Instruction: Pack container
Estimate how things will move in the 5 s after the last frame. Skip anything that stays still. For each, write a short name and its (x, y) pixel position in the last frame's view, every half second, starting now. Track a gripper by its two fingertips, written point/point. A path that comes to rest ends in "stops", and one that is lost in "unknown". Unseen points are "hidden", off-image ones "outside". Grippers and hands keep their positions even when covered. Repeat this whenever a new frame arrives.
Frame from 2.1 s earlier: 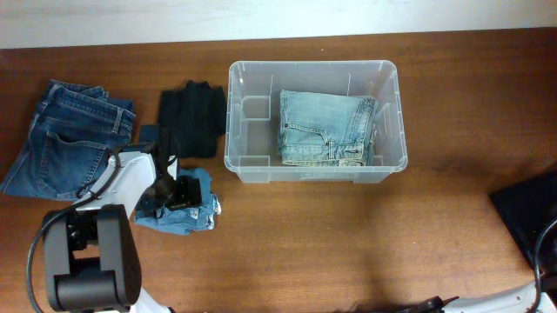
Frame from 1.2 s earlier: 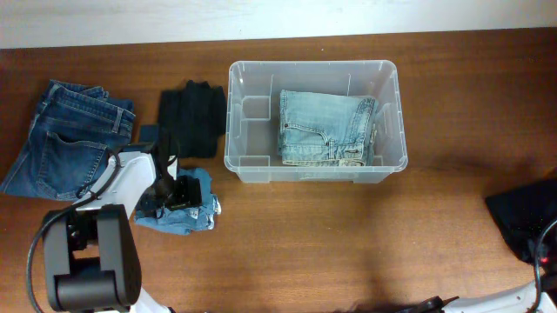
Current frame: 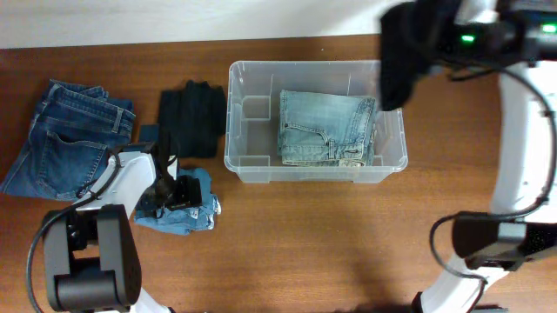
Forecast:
black shorts with grey and red waistband: (406, 56) (350, 80) (308, 102) (318, 115) (328, 124) (336, 124) (341, 125) stops
robot's right gripper: (412, 45)/(413, 45) (320, 56)/(322, 56) (318, 89)/(319, 89) (322, 112)/(324, 112) (347, 118)/(349, 118) (356, 128)/(364, 128) (350, 122)/(386, 119) (371, 121)/(371, 121) (366, 143)/(366, 143) (366, 104)/(367, 104) (366, 113)/(366, 113)

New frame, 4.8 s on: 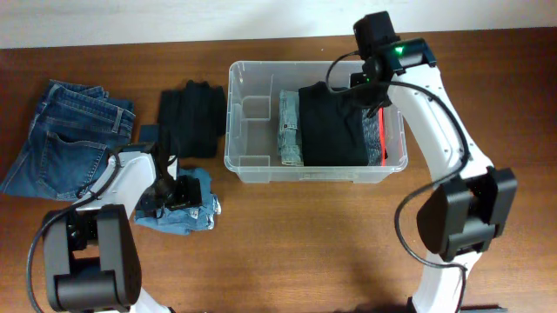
small blue garment: (178, 203) (178, 203) (178, 203) (178, 203) (179, 199) (180, 190) (181, 177) (179, 151) (178, 126) (183, 106) (217, 106)
robot's left gripper: (155, 213)/(195, 205) (155, 213)/(195, 205) (155, 213)/(195, 205) (155, 213)/(195, 205) (152, 220)/(192, 213) (152, 207)/(192, 201) (159, 188)/(196, 182) (176, 185)/(185, 184) (174, 174)/(177, 173) (189, 90)/(194, 89) (272, 85)/(277, 85)
robot's right gripper: (373, 98)/(373, 98) (363, 120)/(364, 120) (416, 73)/(417, 73) (506, 103)/outside (525, 109)/outside stops

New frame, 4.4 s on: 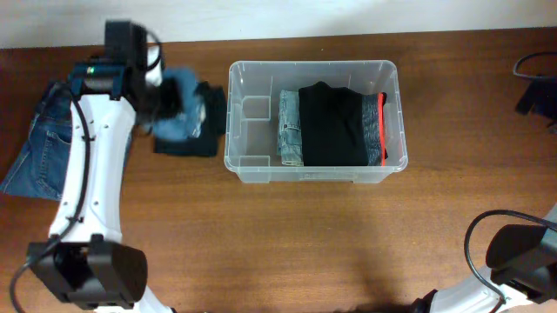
small blue garment: (177, 106) (210, 106) (244, 105) (271, 107) stops
robot's left gripper: (172, 106)/(177, 105) (262, 80)/(268, 80) (274, 99)/(278, 99) (260, 106)/(278, 105) (250, 101)/(286, 100) (198, 81)/(242, 77) (153, 85)/(195, 72) (165, 97)/(204, 88) (174, 114)/(210, 109) (184, 116)/(191, 116) (181, 109)/(187, 108)

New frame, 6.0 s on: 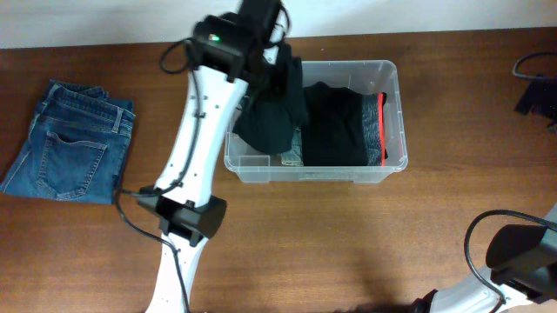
small black folded garment: (272, 107) (271, 129) (267, 135) stops
robot's left gripper: (268, 94)/(277, 95) (264, 128)/(272, 129) (266, 133)/(273, 133) (248, 138)/(280, 142) (248, 122)/(283, 125) (266, 121)/(266, 121) (270, 119)/(270, 119) (268, 131)/(268, 131) (209, 64)/(214, 64) (81, 107)/(122, 85) (49, 157)/(76, 123)

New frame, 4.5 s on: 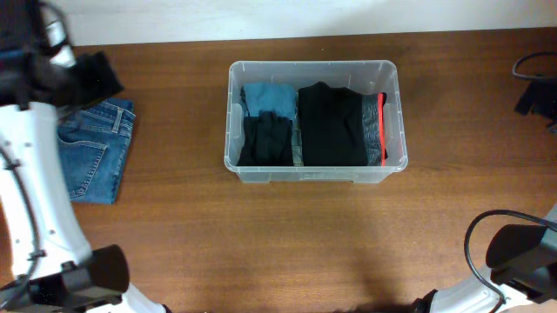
dark blue folded jeans: (73, 144) (73, 144) (73, 144) (73, 144) (73, 144) (73, 144) (73, 144) (73, 144) (74, 143) (75, 142) (83, 152)
robot's left gripper: (75, 111)/(117, 87) (49, 160)/(74, 126) (77, 210)/(85, 178) (84, 227)/(92, 193) (89, 214)/(98, 178) (95, 213)/(102, 176) (93, 210)/(98, 174) (94, 196)/(95, 167) (98, 194)/(99, 174) (104, 190)/(104, 187) (84, 182)/(85, 180)

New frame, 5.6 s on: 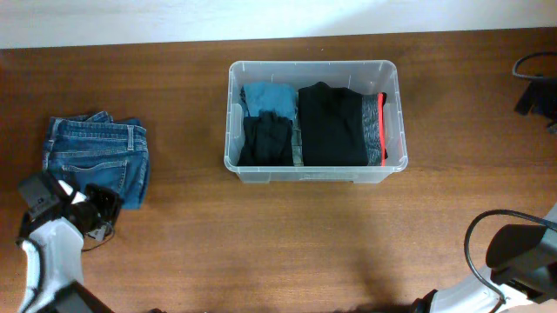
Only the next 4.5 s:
dark blue folded jeans: (93, 164) (95, 171) (95, 172) (95, 173) (92, 171) (88, 169) (95, 154) (125, 77) (245, 31) (335, 43)
robot's left gripper: (120, 203)/(121, 201) (123, 225)/(133, 197) (126, 227)/(133, 200) (130, 215)/(133, 189) (132, 208)/(132, 205) (113, 185)/(114, 182) (93, 145)/(95, 143) (117, 52)/(119, 51) outside (340, 26)/(341, 28)

